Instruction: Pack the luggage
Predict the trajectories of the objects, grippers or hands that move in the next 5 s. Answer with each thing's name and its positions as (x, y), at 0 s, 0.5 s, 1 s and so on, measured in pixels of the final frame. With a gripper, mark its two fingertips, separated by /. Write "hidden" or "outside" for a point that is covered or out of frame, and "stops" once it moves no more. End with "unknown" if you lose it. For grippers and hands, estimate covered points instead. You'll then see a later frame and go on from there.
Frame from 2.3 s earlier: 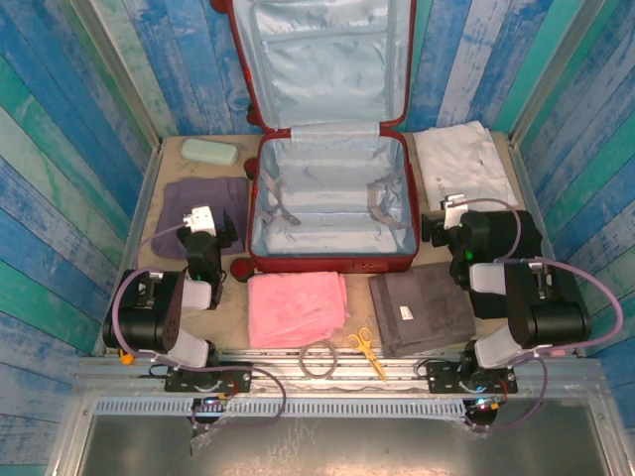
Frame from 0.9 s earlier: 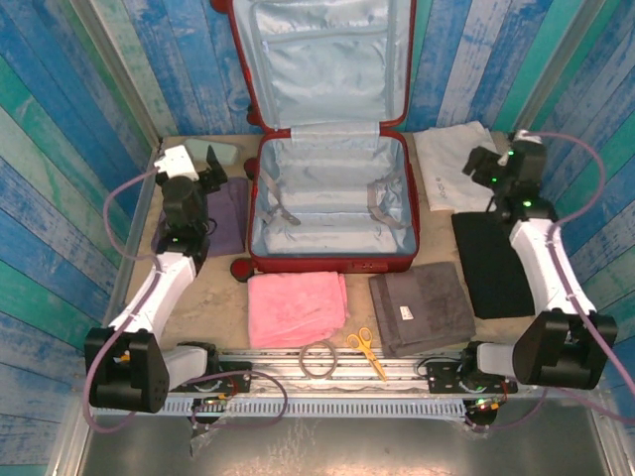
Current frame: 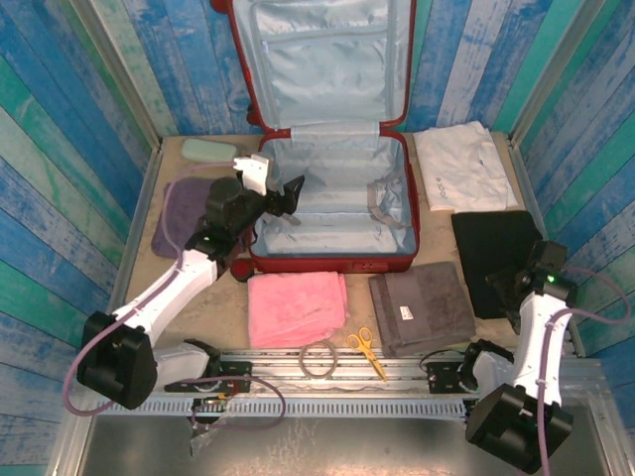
black t-shirt: (502, 264) (502, 264) (502, 264) (499, 257) (497, 233) (492, 198) (475, 153) (455, 126) (445, 116) (438, 114) (434, 122)
robot's left gripper: (271, 167)/(303, 178) (293, 167)/(322, 181) (303, 173)/(331, 188) (301, 174)/(331, 187) (303, 172)/(333, 181) (310, 173)/(339, 174) (343, 158)/(362, 171) (364, 157)/(361, 167) (382, 157)/(371, 164) (393, 158)/(381, 161) (403, 158)/(390, 161)
robot's right gripper: (496, 285)/(515, 320) (504, 300)/(518, 335) (511, 293)/(523, 326) (525, 285)/(529, 295) (520, 252)/(521, 254) (505, 178)/(506, 179) (487, 129)/(489, 129) (467, 104)/(469, 104) (456, 92)/(458, 91) (456, 91)/(457, 89) (451, 98)/(452, 96)

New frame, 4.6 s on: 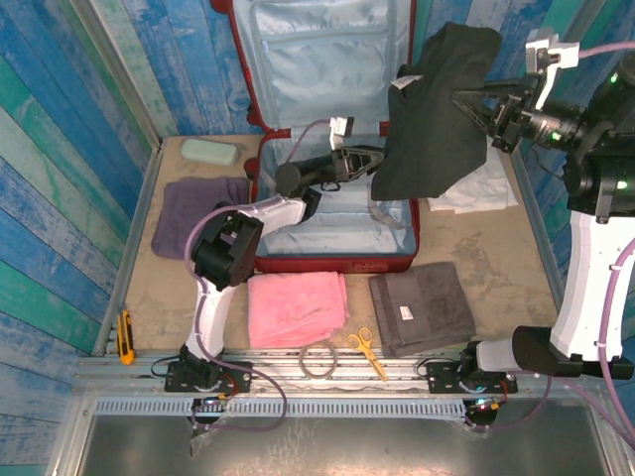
black t-shirt: (437, 115) (434, 124) (437, 125) (433, 132) (435, 143) (391, 153) (370, 170) (349, 187) (328, 204) stops
robot's left gripper: (394, 154)/(382, 157) (404, 157)/(390, 160) (416, 150)/(399, 150) (421, 155)/(405, 153) (410, 160)/(410, 159) (363, 146)/(364, 146) (321, 168)/(323, 168) (303, 196)/(304, 195) (293, 199)/(294, 200) (274, 187)/(301, 188) (252, 145)/(285, 146)
robot's right gripper: (455, 93)/(456, 92) (449, 100)/(450, 98) (448, 105)/(449, 103) (448, 111)/(448, 109) (448, 116)/(449, 115) (408, 143)/(410, 142) (376, 159)/(378, 158) (370, 186)/(371, 186) (366, 197)/(390, 190) (384, 167)/(414, 162) (465, 183)/(485, 204)

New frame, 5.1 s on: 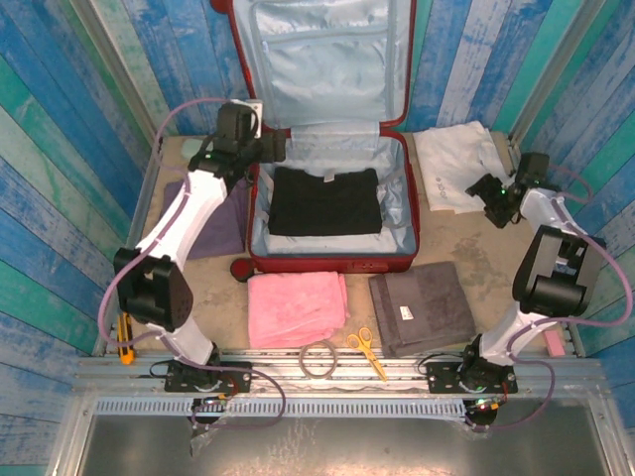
white t-shirt with logo: (462, 169) (462, 169) (457, 162) (454, 147) (450, 133) (436, 124) (416, 118) (414, 108) (425, 94) (425, 99) (407, 114)
robot's left gripper: (250, 139)/(284, 140) (267, 148)/(299, 151) (275, 150)/(307, 154) (319, 155)/(345, 157) (348, 145)/(366, 148) (366, 129)/(369, 133) (364, 132)/(355, 133) (380, 148)/(367, 143) (369, 152)/(358, 142) (322, 169)/(322, 150) (343, 180)/(329, 152)
robot's right gripper: (468, 190)/(485, 212) (470, 184)/(480, 205) (471, 186)/(472, 187) (474, 172)/(476, 173) (449, 129)/(452, 129) (450, 76)/(452, 75) (436, 70)/(437, 68) (433, 59)/(433, 57) (448, 42)/(449, 40) (445, 52)/(446, 51) (424, 72)/(425, 72)

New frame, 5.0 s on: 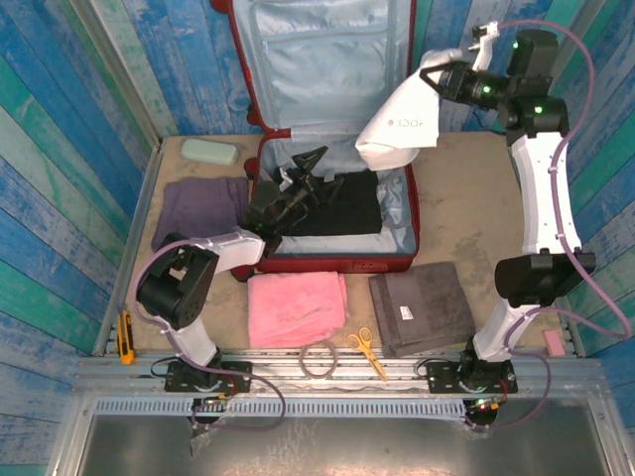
white t-shirt with logo: (406, 115) (397, 122) (391, 121) (390, 119) (390, 116) (393, 115) (390, 116) (370, 124) (340, 131) (317, 146) (314, 162)
robot's left gripper: (341, 178)/(327, 150) (346, 163)/(329, 135) (355, 163)/(339, 135) (360, 162)/(345, 135) (365, 163)/(350, 138) (372, 164)/(357, 137) (370, 140)/(364, 132) (325, 146)/(325, 145) (289, 138)/(289, 137) (266, 141)/(266, 140) (279, 173)/(279, 172)
robot's right gripper: (423, 73)/(424, 74) (413, 80)/(415, 81) (404, 81)/(405, 82) (400, 82)/(401, 83) (400, 75)/(401, 76) (399, 76)/(401, 77) (401, 79)/(402, 80) (392, 94)/(393, 95) (363, 95)/(364, 96) (330, 117)/(331, 118) (342, 144)/(342, 145)

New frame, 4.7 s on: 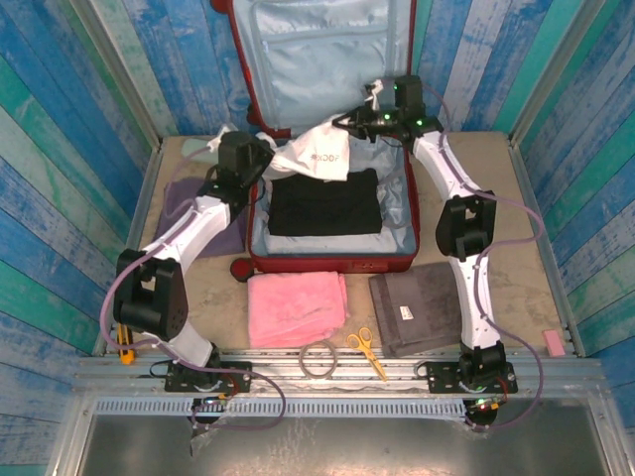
white t-shirt with logo: (311, 152) (316, 168) (321, 183) (326, 199) (326, 199) (326, 199) (327, 200) (329, 201) (333, 203) stops
robot's left gripper: (266, 144)/(267, 143) (283, 181)/(284, 180) (282, 210)/(293, 194) (265, 208)/(285, 190) (263, 178)/(280, 169) (281, 186)/(294, 179) (284, 191)/(294, 185) (285, 193)/(291, 190) (288, 195)/(294, 192) (293, 203)/(308, 199) (290, 224)/(290, 224)
robot's right gripper: (334, 123)/(335, 125) (346, 147)/(346, 148) (352, 157)/(360, 165) (372, 158)/(389, 163) (365, 206)/(379, 206) (362, 212)/(373, 213) (363, 209)/(364, 209) (367, 203)/(367, 203) (374, 228)/(382, 229) (386, 209)/(395, 209) (387, 206)/(393, 206)

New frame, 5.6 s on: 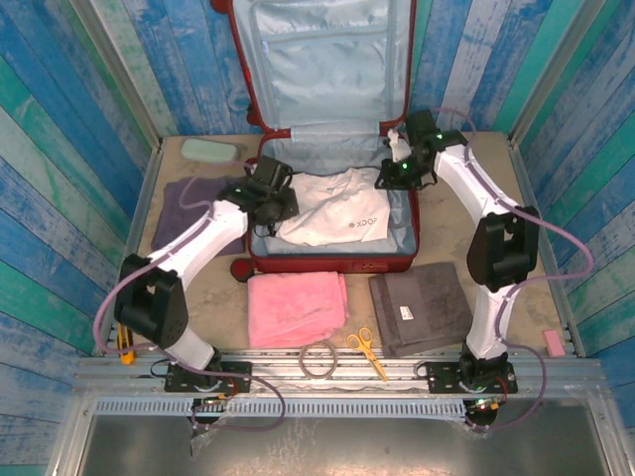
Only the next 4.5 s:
purple folded towel: (201, 217) (201, 217) (201, 217) (201, 217) (201, 217) (201, 217) (201, 214) (197, 202) (179, 179) (169, 166)
robot's left gripper: (288, 209)/(288, 209) (312, 204)/(312, 204) (296, 212)/(303, 210) (173, 197)/(197, 167) (200, 260)/(209, 229) (205, 266)/(204, 234) (205, 237)/(202, 218) (190, 228)/(190, 226) (160, 170)/(162, 167) (167, 129)/(170, 127)
robot's right gripper: (376, 186)/(382, 187) (366, 192)/(370, 192) (367, 187)/(377, 186) (375, 137)/(397, 129) (391, 143)/(415, 134) (396, 147)/(419, 138) (401, 154)/(425, 146) (411, 160)/(434, 153) (405, 156)/(426, 151) (399, 154)/(420, 149)

